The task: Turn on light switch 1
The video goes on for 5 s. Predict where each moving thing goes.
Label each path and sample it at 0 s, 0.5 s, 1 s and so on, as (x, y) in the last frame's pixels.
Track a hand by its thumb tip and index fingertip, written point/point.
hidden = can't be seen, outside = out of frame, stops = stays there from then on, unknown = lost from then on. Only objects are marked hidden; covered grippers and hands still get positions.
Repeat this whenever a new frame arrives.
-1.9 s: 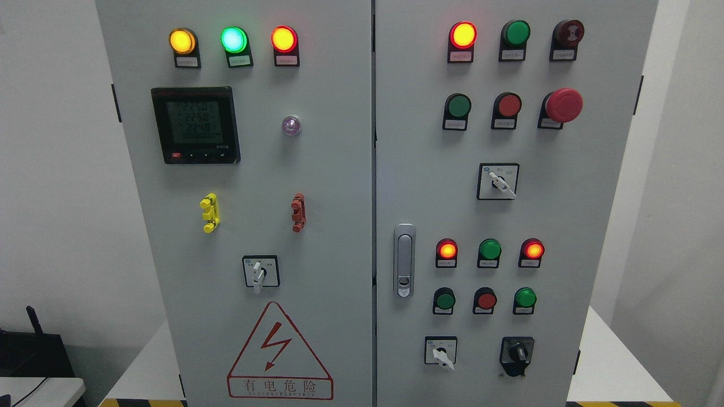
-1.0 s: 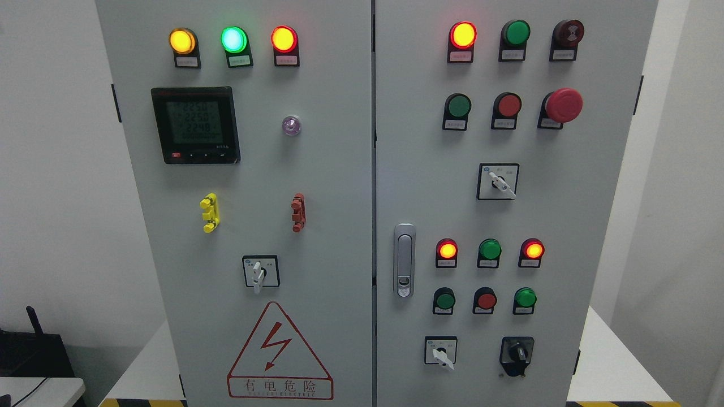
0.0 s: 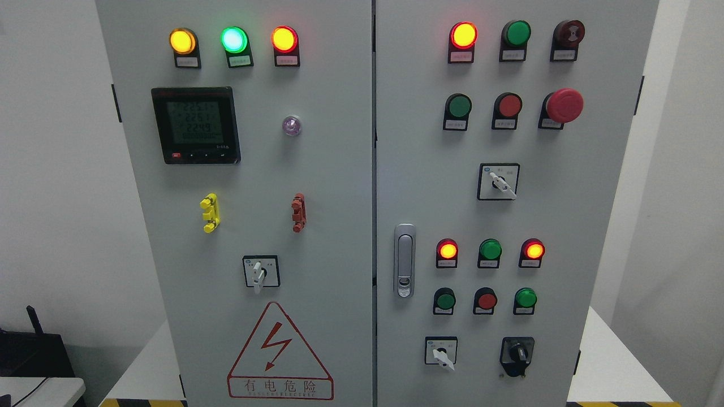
grey robot hand: outside outside outside outside (105, 404)/(126, 392) (138, 375)/(160, 367) (204, 333)/(203, 332) (238, 312)/(228, 321) (250, 299)/(238, 315) (255, 288)/(241, 308) (257, 284)/(243, 303)

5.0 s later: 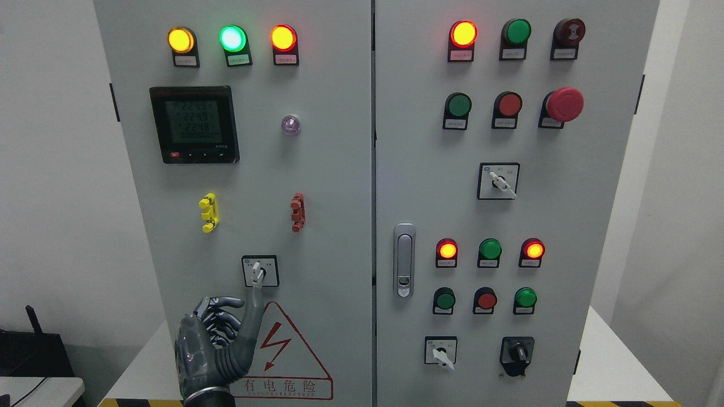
grey robot hand: (257, 284)/(243, 303) (258, 282)/(247, 300) (260, 278)/(250, 295) (261, 274)/(251, 290) (262, 271)/(252, 288) (263, 268)/(252, 285) (264, 267)/(253, 283) stops

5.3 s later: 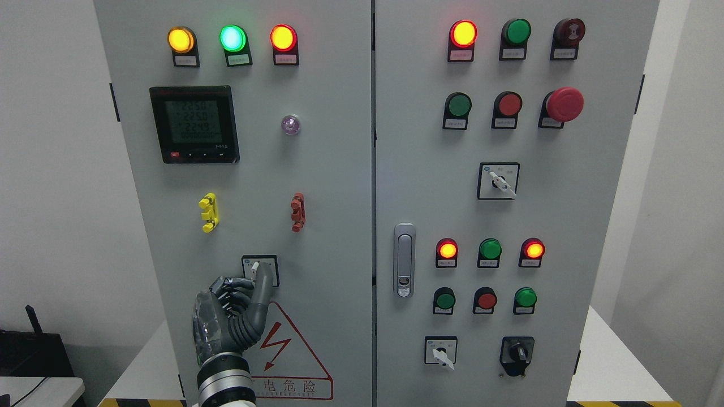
grey robot hand: (265, 263)/(255, 284) (264, 263)/(253, 284) (264, 263)/(254, 283) (264, 263)/(254, 283) (263, 263)/(254, 282) (260, 261)/(253, 281) (256, 261)/(251, 281) (252, 261)/(249, 280) (251, 259)/(248, 279) (256, 256)/(249, 277) (257, 257)/(249, 278)

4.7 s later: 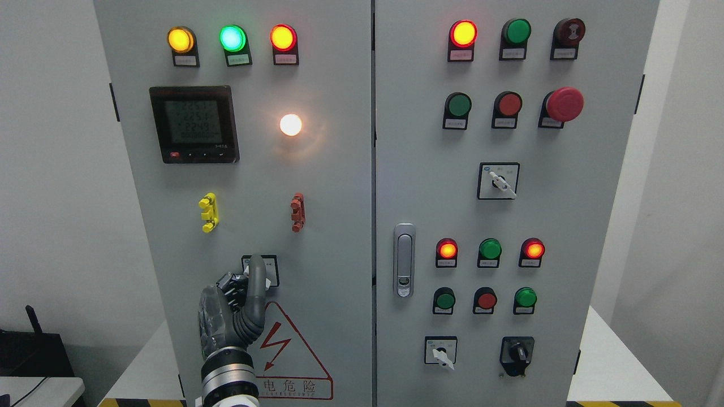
grey robot hand: (256, 256)/(249, 277) (258, 258)/(249, 278) (259, 261)/(250, 283) (257, 270)/(249, 291) (253, 278)/(245, 299) (235, 329)/(225, 337) outside outside outside outside outside

